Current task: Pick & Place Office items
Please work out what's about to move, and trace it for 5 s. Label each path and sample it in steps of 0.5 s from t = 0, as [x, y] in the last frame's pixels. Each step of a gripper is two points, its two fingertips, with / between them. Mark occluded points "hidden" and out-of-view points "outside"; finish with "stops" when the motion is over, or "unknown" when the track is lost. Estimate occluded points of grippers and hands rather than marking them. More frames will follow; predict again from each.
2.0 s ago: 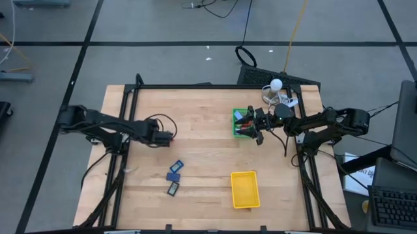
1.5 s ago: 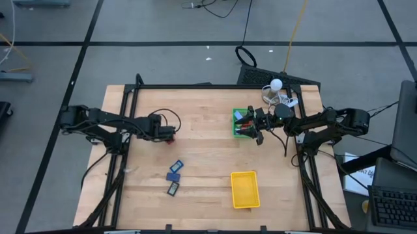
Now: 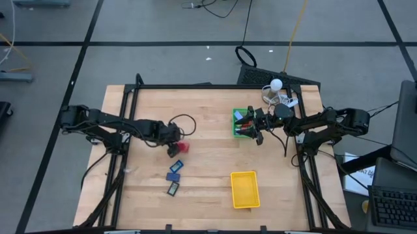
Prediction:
red stamp: [183, 147] [184, 148] [185, 149] [186, 147] [190, 138] [193, 130] [201, 125] [203, 122] [202, 123] [205, 127] [206, 124]
robot's left gripper: [171, 135]/[177, 146] [182, 140]/[182, 153] [184, 144]/[184, 157] [186, 143]/[186, 155] [189, 142]/[189, 152] [196, 125]/[195, 133] [206, 119]/[206, 126] [205, 117]/[205, 124] [205, 119]/[205, 127] [209, 123]/[209, 131] [208, 125]/[210, 135]
robot's right gripper: [236, 130]/[234, 123] [236, 130]/[234, 122] [235, 128]/[234, 121] [233, 130]/[232, 122] [232, 128]/[232, 120] [229, 127]/[230, 119] [213, 130]/[215, 123] [203, 128]/[205, 119] [204, 125]/[206, 117] [204, 130]/[205, 124] [205, 131]/[205, 128]

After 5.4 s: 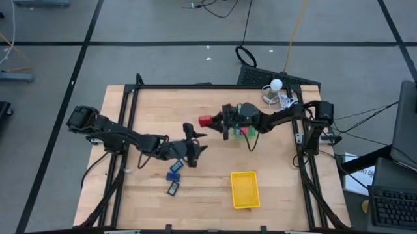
red stamp: [205, 121] [206, 124] [223, 119] [242, 116] [247, 117] stops
robot's left gripper: [207, 133]/[208, 143] [191, 131]/[190, 142] [171, 123]/[171, 134] [169, 124]/[169, 135] [169, 124]/[169, 135] [169, 124]/[169, 135] [169, 124]/[169, 135] [169, 124]/[169, 135] [168, 122]/[168, 132] [171, 134]/[169, 143] [174, 159]/[173, 168]
robot's right gripper: [205, 125]/[205, 122] [206, 126]/[206, 122] [226, 119]/[228, 115] [243, 119]/[246, 115] [248, 119]/[251, 115] [245, 121]/[251, 115] [238, 122]/[244, 114] [228, 135]/[230, 125] stops

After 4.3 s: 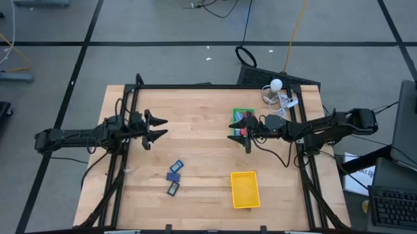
bright blue stamp: [177, 166] [177, 166] [177, 167] [179, 151] hidden hidden hidden [180, 146] [189, 147] [199, 148] [202, 149]
robot's left gripper: [168, 122]/[168, 130] [172, 148]/[173, 157] [175, 159]/[176, 169] [173, 139]/[176, 148] [170, 137]/[174, 146] [172, 141]/[177, 149] [172, 141]/[176, 149] [171, 144]/[175, 151] [183, 141]/[185, 147] [199, 146]/[199, 151] [199, 148]/[199, 153]
robot's right gripper: [227, 135]/[228, 126] [227, 135]/[228, 125] [227, 134]/[228, 124] [227, 134]/[228, 124] [227, 133]/[229, 124] [228, 134]/[229, 124] [227, 133]/[229, 124] [227, 133]/[229, 124] [226, 135]/[227, 125] [215, 148]/[215, 137] [204, 150]/[203, 140]

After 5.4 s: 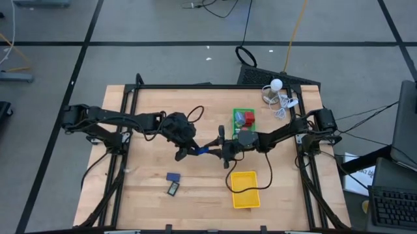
bright blue stamp: [202, 150] [207, 155] [235, 186] [237, 188] [240, 190] stops
robot's left gripper: [199, 148]/[198, 153] [200, 141]/[199, 147] [203, 146]/[201, 155] [189, 146]/[186, 154] [188, 151]/[184, 158] [188, 152]/[184, 158] [185, 181]/[183, 188] [168, 173]/[168, 179] [170, 168]/[172, 180] [172, 167]/[173, 177] [176, 166]/[176, 175]
robot's right gripper: [204, 150]/[203, 146] [210, 155]/[210, 152] [238, 186]/[237, 184] [246, 196]/[245, 193] [245, 200]/[243, 193] [240, 195]/[239, 186] [233, 195]/[231, 186] [227, 184]/[226, 176] stops

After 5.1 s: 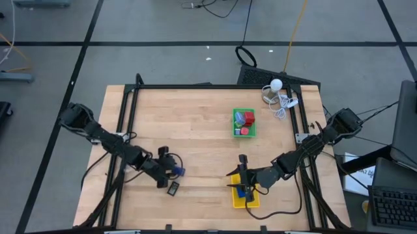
dark blue stamp: [178, 171] [180, 168] [182, 167] [194, 160] [197, 158] [198, 157] [198, 158] [199, 161] [226, 177] [244, 187] [247, 188]
robot's left gripper: [177, 165]/[177, 174] [181, 164]/[181, 174] [184, 164]/[184, 170] [202, 156]/[201, 164] [201, 154]/[201, 161] [202, 154]/[202, 161] [202, 154]/[202, 162] [201, 151]/[200, 164] [181, 142]/[179, 158] [168, 131]/[167, 147] [162, 124]/[163, 138]
robot's right gripper: [227, 185]/[226, 176] [225, 181]/[224, 172] [221, 169]/[221, 161] [216, 163]/[217, 155] [203, 166]/[204, 154] [191, 167]/[192, 152] [192, 163]/[192, 156] [193, 166]/[193, 159] [216, 177]/[215, 169] [245, 199]/[243, 192] [247, 193]/[245, 187]

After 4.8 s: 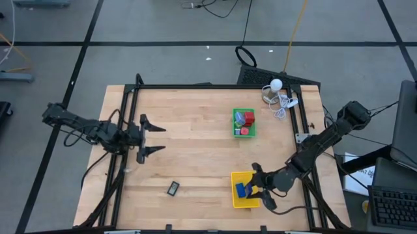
black stamp: [173, 189] [173, 189] [173, 189] [173, 189] [173, 189] hidden hidden hidden [169, 181] stops
robot's left gripper: [167, 130]/[166, 146] [159, 119]/[161, 133] [162, 122]/[164, 135] [167, 127]/[169, 140] [174, 149]/[175, 161] [174, 180]/[175, 193] [171, 187]/[173, 200] [164, 160]/[170, 171] [163, 159]/[168, 171] [162, 160]/[166, 169] [180, 162]/[180, 165]
robot's right gripper: [246, 197]/[244, 190] [245, 194]/[244, 188] [245, 196]/[243, 184] [239, 191]/[236, 176] [226, 169]/[225, 154] [225, 164]/[223, 149] [227, 167]/[224, 152] stops

